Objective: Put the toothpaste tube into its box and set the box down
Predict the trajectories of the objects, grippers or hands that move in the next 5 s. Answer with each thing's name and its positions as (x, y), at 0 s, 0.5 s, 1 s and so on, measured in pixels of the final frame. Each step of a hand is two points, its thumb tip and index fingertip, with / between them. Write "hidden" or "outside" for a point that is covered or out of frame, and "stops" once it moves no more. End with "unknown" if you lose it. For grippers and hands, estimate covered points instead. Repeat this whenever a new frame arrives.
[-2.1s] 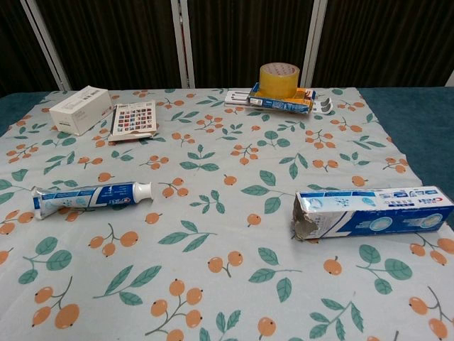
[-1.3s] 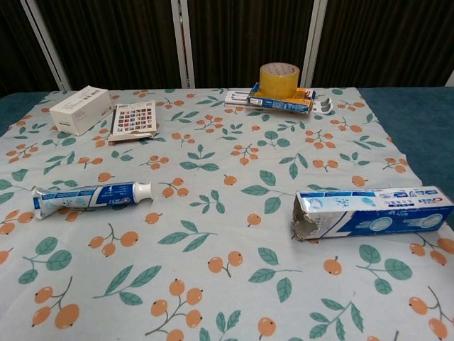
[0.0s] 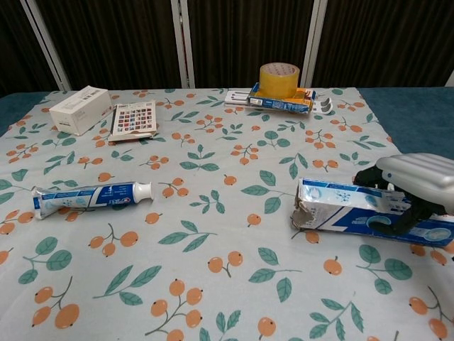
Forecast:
blue and white toothpaste tube: (91, 198) (91, 198) (91, 198) (91, 198) (91, 198) (91, 198) (90, 201) (90, 158) (131, 74) (209, 32) (270, 25)
blue and white toothpaste box: (374, 214) (380, 175) (398, 148) (407, 132) (409, 128) (411, 123) (417, 111) (422, 98) (418, 100) (411, 108) (407, 101)
left robot hand: outside outside (32, 170)/(41, 149) (85, 187)/(100, 162) (90, 195)/(107, 160) (81, 208)/(98, 174) (90, 213)/(98, 189) (92, 169)/(98, 147) (128, 84)/(134, 59) (197, 41)/(203, 12) (251, 33)/(260, 4)
right robot hand: (370, 224)/(355, 184) (386, 191)/(374, 146) (415, 171)/(406, 123) (431, 159)/(422, 111) (435, 156)/(427, 107) (436, 153)/(430, 104) (445, 142)/(441, 92) outside outside (438, 140)/(442, 88) (430, 132)/(438, 78)

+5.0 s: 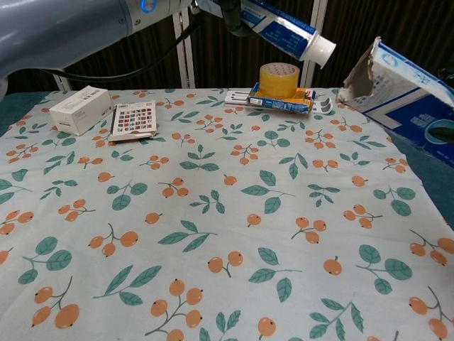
blue and white toothpaste tube: (270, 25) (282, 18) (283, 23) (290, 26) (316, 30) hidden hidden hidden hidden hidden hidden
blue and white toothpaste box: (407, 101) (397, 97) (397, 100) (400, 96) (401, 95) (411, 76) (423, 53) (427, 41) (442, 41) (451, 53) hidden
left robot hand: (251, 33)/(260, 4) (258, 24)/(268, 1) (260, 31)/(269, 3) (265, 32)/(275, 4) (288, 32)/(299, 4) (333, 11)/(347, 1) outside outside outside outside outside
right robot hand: (430, 132)/(438, 78) (407, 120)/(417, 67) (400, 120)/(411, 67) (404, 115)/(417, 63) (405, 113)/(419, 61) (409, 89)/(433, 42) (415, 40)/(445, 8) (436, 7)/(452, 1) outside outside outside

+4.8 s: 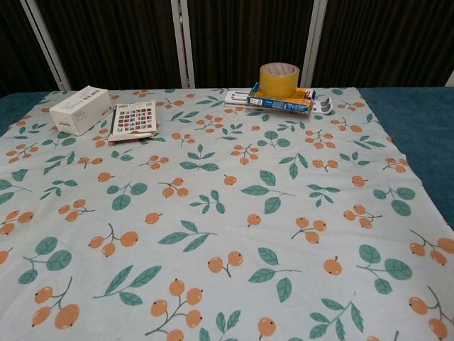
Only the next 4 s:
blue and white toothpaste box: hidden (442, 25) (443, 55) hidden hidden (448, 70) hidden (401, 168) (350, 220)
right robot hand: outside outside outside outside outside outside outside (399, 178)/(411, 128) (348, 222)/(335, 158)

